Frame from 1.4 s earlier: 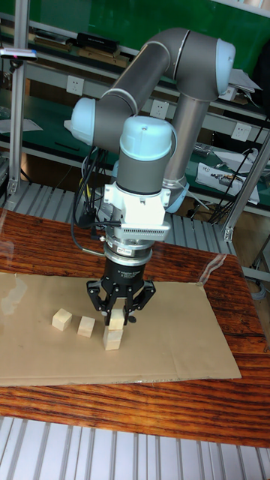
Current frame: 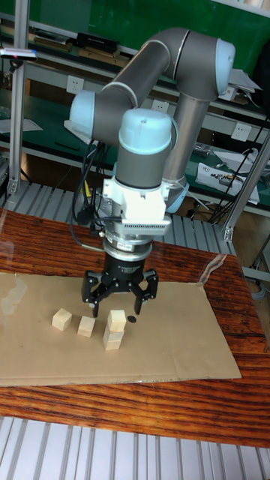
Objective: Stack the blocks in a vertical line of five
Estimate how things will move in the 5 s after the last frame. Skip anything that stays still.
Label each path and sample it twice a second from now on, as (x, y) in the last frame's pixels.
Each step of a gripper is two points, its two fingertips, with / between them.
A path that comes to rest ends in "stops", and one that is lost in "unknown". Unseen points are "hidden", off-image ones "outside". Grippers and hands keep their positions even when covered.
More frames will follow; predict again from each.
black two-finger gripper: (95, 316)/(137, 313) (77, 306)/(117, 301) (59, 295)/(97, 288) (58, 300)/(92, 290) (67, 315)/(96, 301) (72, 323)/(98, 306) (75, 326)/(98, 309) (77, 330)/(98, 312) (79, 333)/(98, 317) (81, 336)/(98, 321) (81, 335)/(94, 324)

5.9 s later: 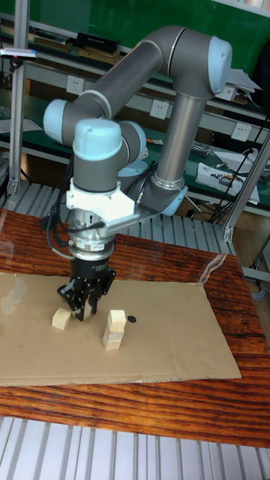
pinkish wooden block: (82, 310) (88, 303) (95, 299) (103, 300) (111, 301) (116, 303) (118, 305) (120, 308) stops
black two-finger gripper: (80, 320)/(93, 313) (82, 313)/(97, 309) (87, 308)/(104, 306) (94, 309)/(112, 308) (101, 309)/(120, 310) (106, 311)/(124, 312) (108, 313)/(127, 314) (110, 316)/(129, 317) (111, 317)/(130, 318) stops

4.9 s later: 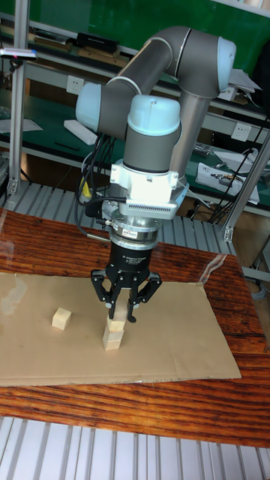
black two-finger gripper: (111, 318)/(130, 319) (110, 318)/(129, 319) (110, 318)/(129, 319) (111, 320)/(129, 320) (111, 320)/(131, 320) (110, 320)/(133, 320) (109, 320)/(135, 320) (109, 319)/(135, 320) (108, 319)/(134, 319) (105, 315)/(130, 315) (97, 307)/(122, 306)

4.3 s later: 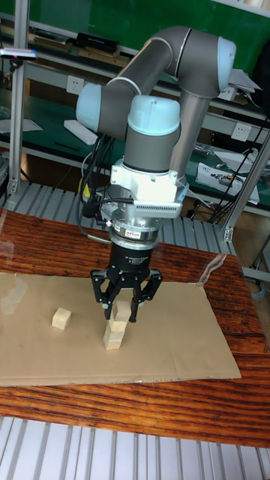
beige wooden block: (62, 318) (62, 318) (62, 318) (62, 318) (62, 318) (62, 318) (61, 316) (64, 308) (72, 295) (80, 283) (89, 279)
black two-finger gripper: (108, 319)/(133, 319) (100, 310)/(125, 310) (93, 302)/(117, 300) (87, 295)/(111, 293) (73, 308)/(97, 300) (58, 320)/(82, 308) (56, 324)/(74, 313) (60, 316)/(75, 310) (65, 302)/(82, 299) (71, 290)/(90, 288) (80, 285)/(100, 284)

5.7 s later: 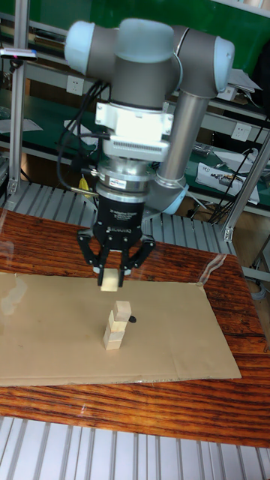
beige wooden block: (110, 280) (114, 284) (117, 288) (120, 291) (121, 293) (123, 295) (124, 298) (124, 300) stops
black two-finger gripper: (100, 286)/(120, 286) (103, 290)/(124, 291) (107, 294)/(127, 295) (110, 297)/(130, 298) (112, 299)/(132, 300) (114, 301)/(133, 302) (115, 304)/(134, 305) (116, 306)/(135, 306) (117, 307)/(136, 307) stops

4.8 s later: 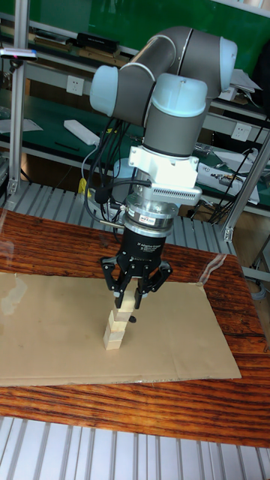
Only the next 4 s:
black two-finger gripper: (118, 308)/(137, 308) (118, 308)/(137, 308) (118, 308)/(137, 308) (118, 307)/(136, 308) (117, 307)/(136, 308) (118, 305)/(137, 305) (118, 302)/(139, 302) (119, 299)/(142, 298) (125, 291)/(132, 291)

